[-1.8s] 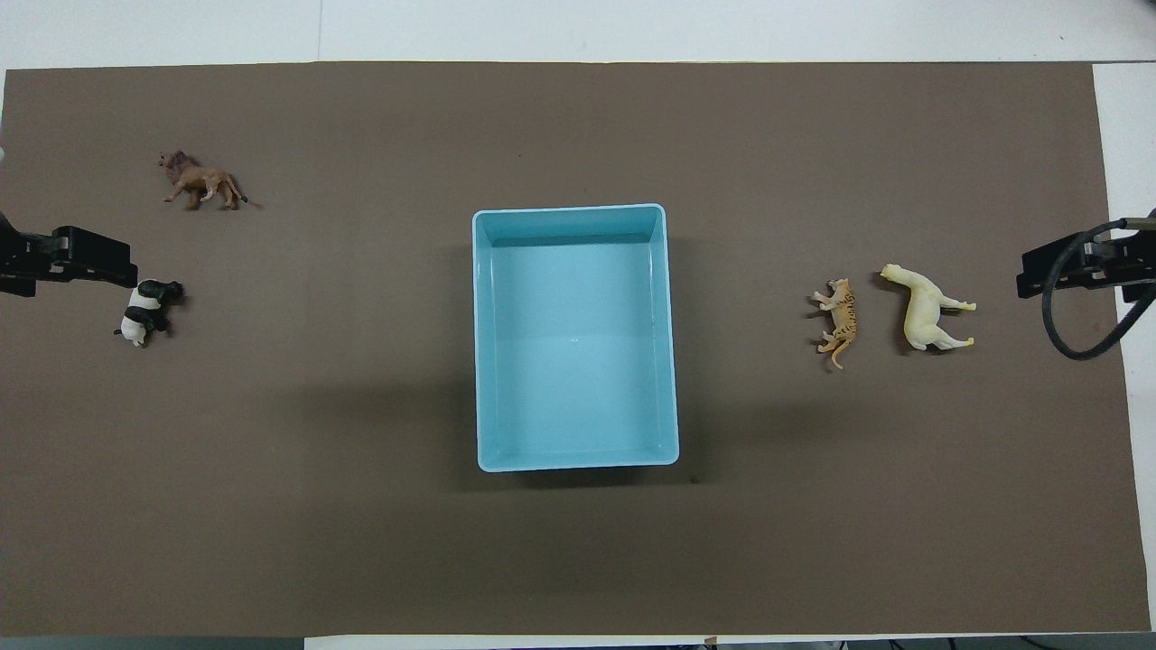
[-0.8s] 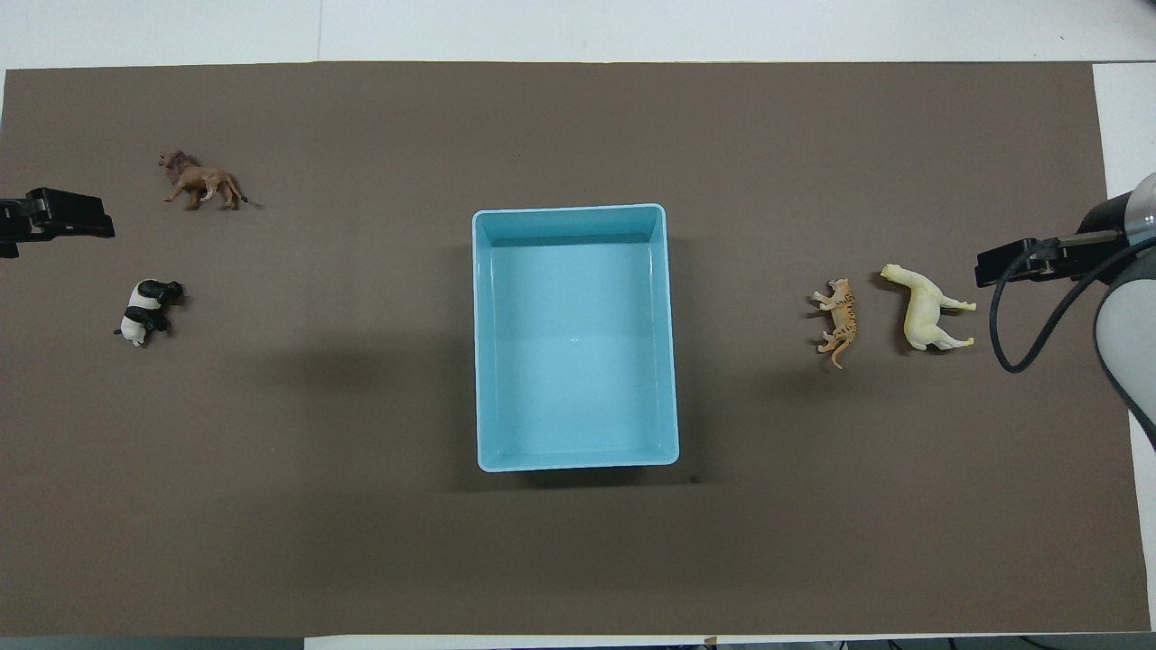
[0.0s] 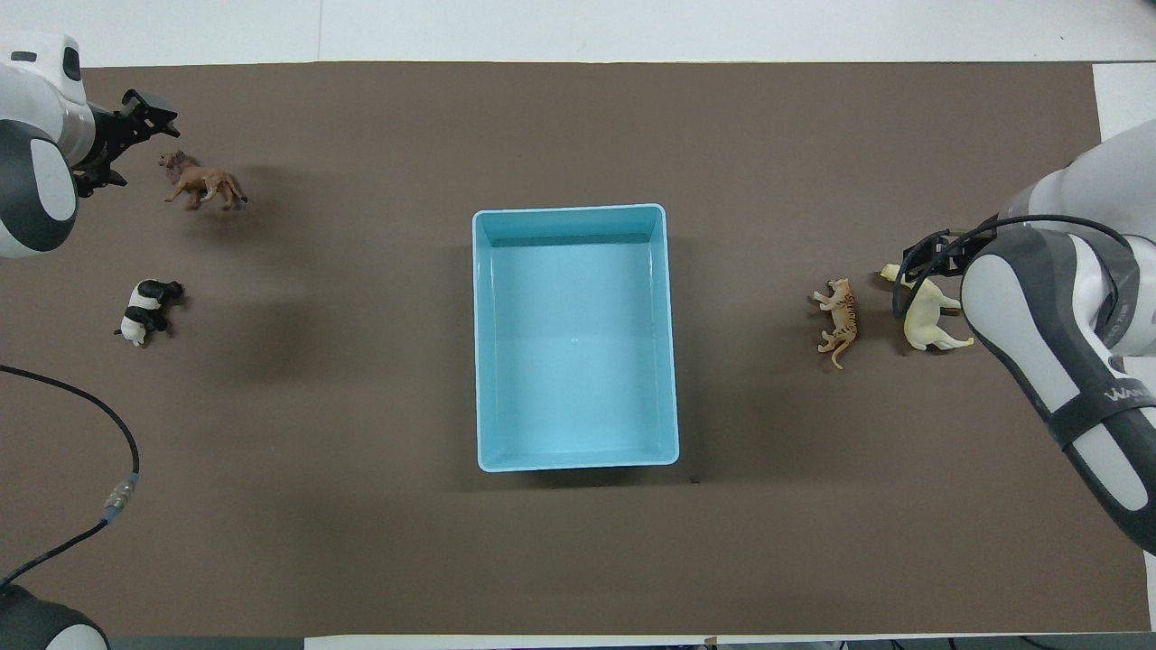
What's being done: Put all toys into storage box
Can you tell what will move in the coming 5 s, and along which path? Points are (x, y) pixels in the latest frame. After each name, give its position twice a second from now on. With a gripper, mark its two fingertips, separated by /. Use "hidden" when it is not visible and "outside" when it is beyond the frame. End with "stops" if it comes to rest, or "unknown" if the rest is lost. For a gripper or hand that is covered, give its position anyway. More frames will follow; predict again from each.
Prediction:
brown toy lion: (204, 182) (204, 182) (204, 182) (203, 188) (215, 188) (369, 177) (530, 266) (578, 321) hidden hidden hidden
cream toy llama: (927, 311) (927, 311) (927, 311) (927, 311) (938, 316) (935, 260) (874, 223) (784, 223) (668, 244) (565, 266) (573, 273)
robot's left gripper: (166, 130)/(118, 176) (176, 149)/(150, 205) (191, 163)/(166, 218) (201, 166)/(180, 209) (210, 166)/(191, 202) (348, 133)/(323, 174) (546, 232)/(510, 276) (403, 195)/(348, 252) (141, 242)/(66, 263) (151, 289)/(82, 296) (178, 294)/(112, 299)
robot's right gripper: (979, 282)/(909, 276) (972, 306)/(905, 293) (965, 330)/(900, 317) (962, 330)/(898, 317) (952, 331)/(914, 324) (962, 283)/(929, 279) (877, 230)/(843, 223) (821, 241)/(790, 229) (600, 289)/(568, 275) (580, 280)/(545, 265) (674, 242)/(607, 213)

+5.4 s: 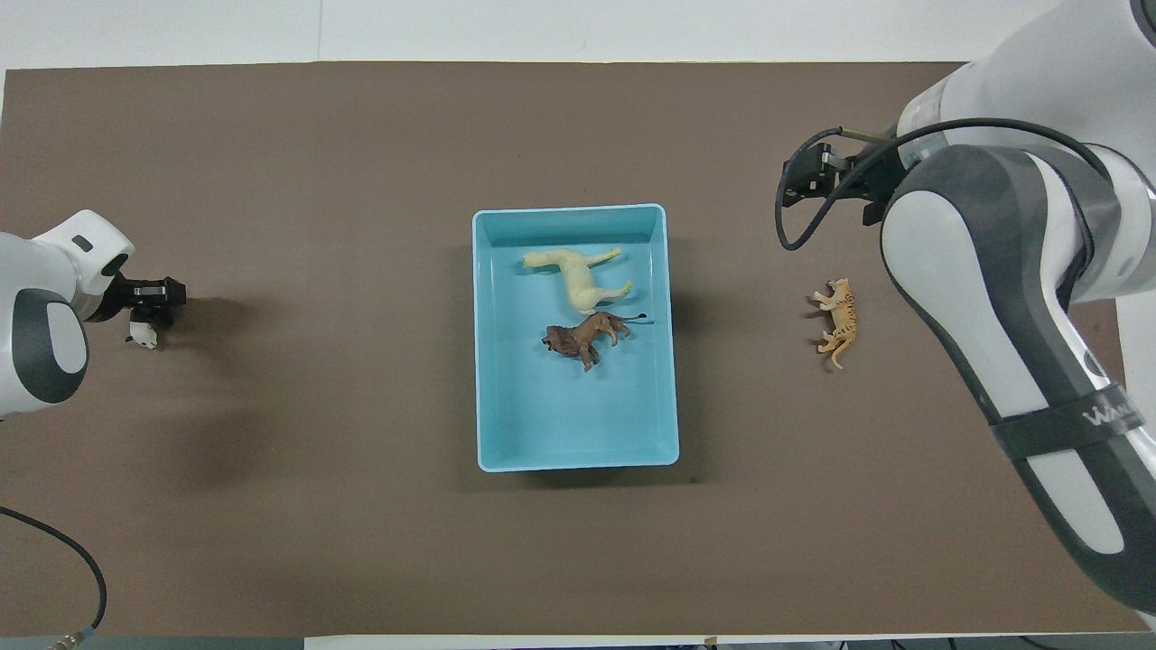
brown toy lion: (587, 338) (587, 338) (587, 338) (593, 350) (598, 359) (598, 359) (598, 359) (598, 359) (598, 359) hidden (598, 359)
toy panda: (148, 314) (177, 279) (452, 264) (513, 287) (547, 314) (522, 345) stops
orange toy tiger: (838, 321) (838, 321) (838, 321) (838, 321) (838, 321) (838, 321) (841, 311) (812, 265) (687, 236) (582, 256) (581, 253)
robot's left gripper: (170, 296)/(132, 299) (189, 267)/(162, 274) (466, 239)/(439, 256) (555, 266)/(505, 298) (366, 226)/(298, 270) (86, 268)/outside (53, 286)/outside (68, 287)/outside (78, 282)/outside (91, 274)/outside (98, 277)/(2, 290)
robot's right gripper: (861, 216)/(787, 199) (898, 262)/(830, 260) (888, 287)/(822, 286) (878, 303)/(814, 302) (867, 310)/(806, 309) (861, 320)/(806, 321) (845, 317)/(824, 318) (858, 260)/(834, 259) (691, 231)/(663, 227) (603, 249)/(576, 248) (649, 271)/(578, 266)

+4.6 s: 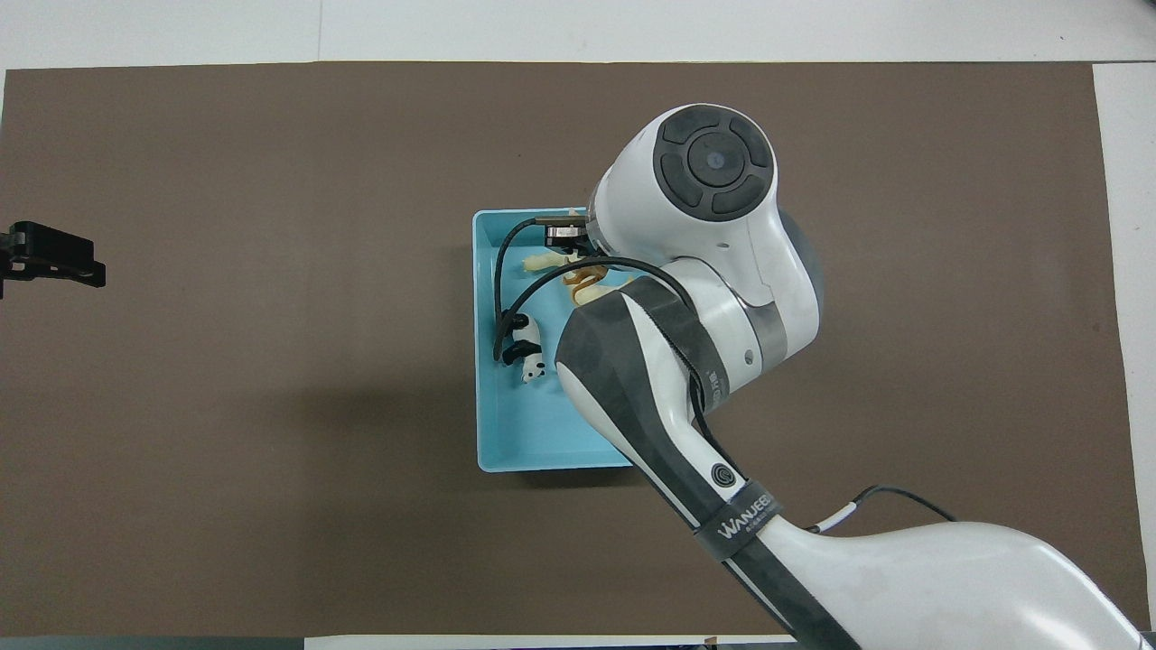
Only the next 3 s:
robot's right gripper: (609, 251)/(582, 250) (664, 264)/(586, 258) (918, 212)/(831, 215) (1012, 250)/(924, 251) (1022, 270)/(933, 270) (1061, 262)/(968, 261) (1063, 264)/(969, 265)

